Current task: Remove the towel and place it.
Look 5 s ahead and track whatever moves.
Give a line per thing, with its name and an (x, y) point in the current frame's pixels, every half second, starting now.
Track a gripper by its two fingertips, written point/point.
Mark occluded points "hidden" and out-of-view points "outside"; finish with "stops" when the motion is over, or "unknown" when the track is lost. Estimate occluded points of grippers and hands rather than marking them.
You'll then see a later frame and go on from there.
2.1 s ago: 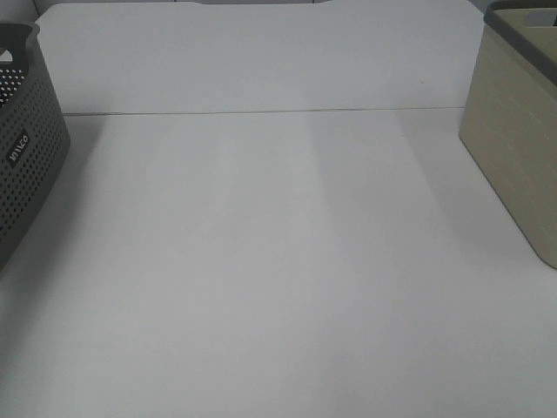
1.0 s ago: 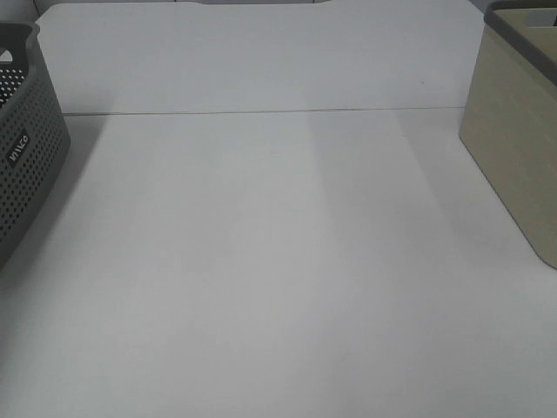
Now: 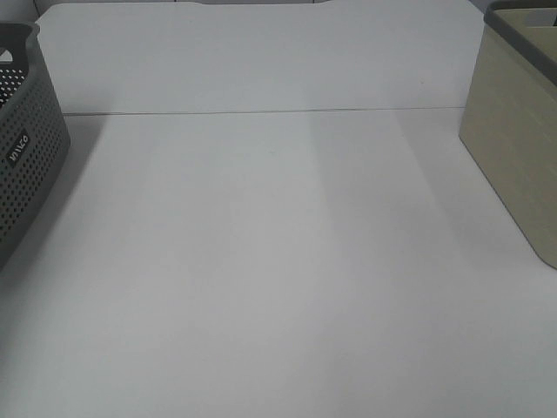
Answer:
blue towel: hidden hidden hidden hidden (5, 50) (53, 70) (80, 69) (108, 68) (117, 70) (120, 69) (123, 68)
right gripper: outside outside outside outside outside outside (443, 114)/(446, 96) (310, 92)/(320, 68) (202, 103)/(234, 64) (193, 105)/(212, 83) (186, 107)/(194, 100)

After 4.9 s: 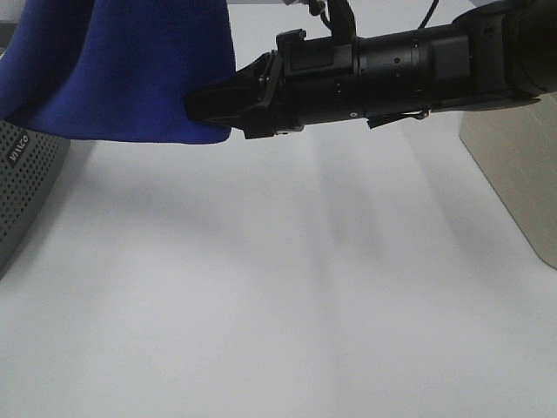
blue towel: (122, 68) (159, 72) (288, 88) (406, 101) (349, 88) (323, 87) (304, 63) (282, 51) (262, 60) (292, 65) (287, 57)
right gripper: (184, 106)/(193, 99) (242, 107)/(246, 101) outside outside outside outside outside outside outside outside outside

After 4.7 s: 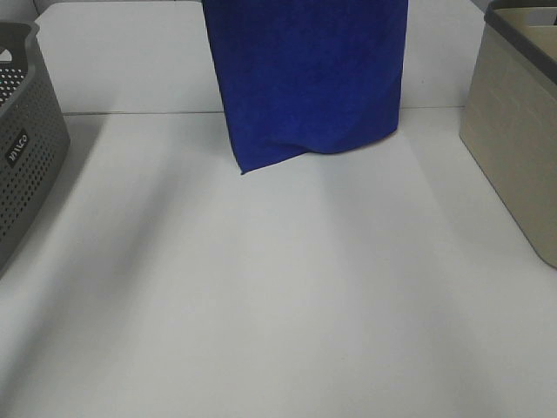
blue towel: (306, 68) (270, 48) (273, 50) (291, 59) (285, 59) (279, 59) (274, 61) (277, 76) (286, 128) (292, 206) (292, 254)
left gripper: outside outside outside outside outside outside outside outside (84, 87)/(95, 79) (53, 236)/(66, 225) (31, 355)/(43, 343)
right gripper: outside outside outside outside outside outside outside outside (471, 68)/(481, 77) (474, 188)/(486, 199) (484, 275)/(497, 288)

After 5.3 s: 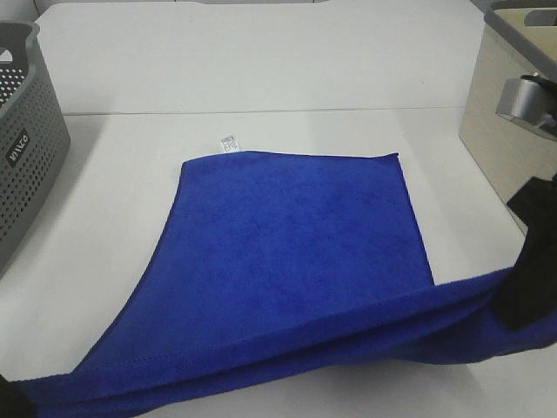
blue towel: (287, 280) (292, 296) (294, 302) (297, 302) (296, 302) (297, 302) (303, 303) (317, 304) stops
left gripper: (21, 416)/(33, 409) outside outside outside outside outside outside outside outside (2, 305)/(56, 309) (20, 241)/(73, 240)
right gripper: (496, 313)/(510, 327) (511, 379)/(526, 393) outside outside outside outside outside outside outside (453, 307)/(511, 317) (435, 172)/(489, 183)

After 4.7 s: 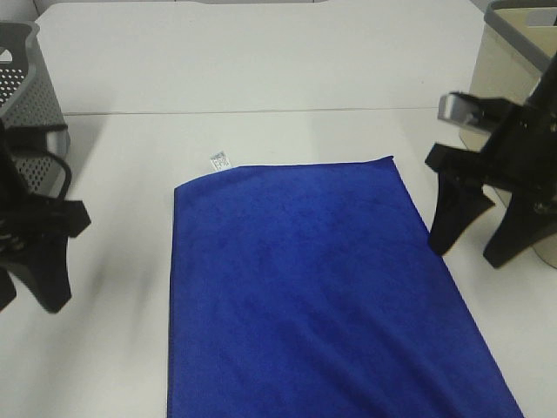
blue towel: (317, 305) (317, 305) (317, 305) (317, 305) (317, 305) (317, 305) (317, 305) (317, 305) (317, 305) (316, 304) (301, 290)
left gripper: (2, 305)/(56, 309) (30, 208)/(82, 205) (75, 185)/(121, 180) (117, 177)/(158, 172) (146, 187)/(186, 182) (147, 189)/(190, 182) (162, 196)/(204, 188) (168, 193)/(204, 186) (181, 191)/(202, 187) (195, 181)/(201, 180) (187, 145)/(193, 144)
right gripper: (437, 252)/(493, 264) (434, 132)/(487, 143) (410, 131)/(455, 138) (392, 138)/(432, 141) (391, 147)/(429, 147) (384, 163)/(421, 164) (376, 163)/(411, 165) (365, 170)/(395, 171) (370, 170)/(388, 171) (379, 169)/(384, 171) (376, 146)/(382, 148)

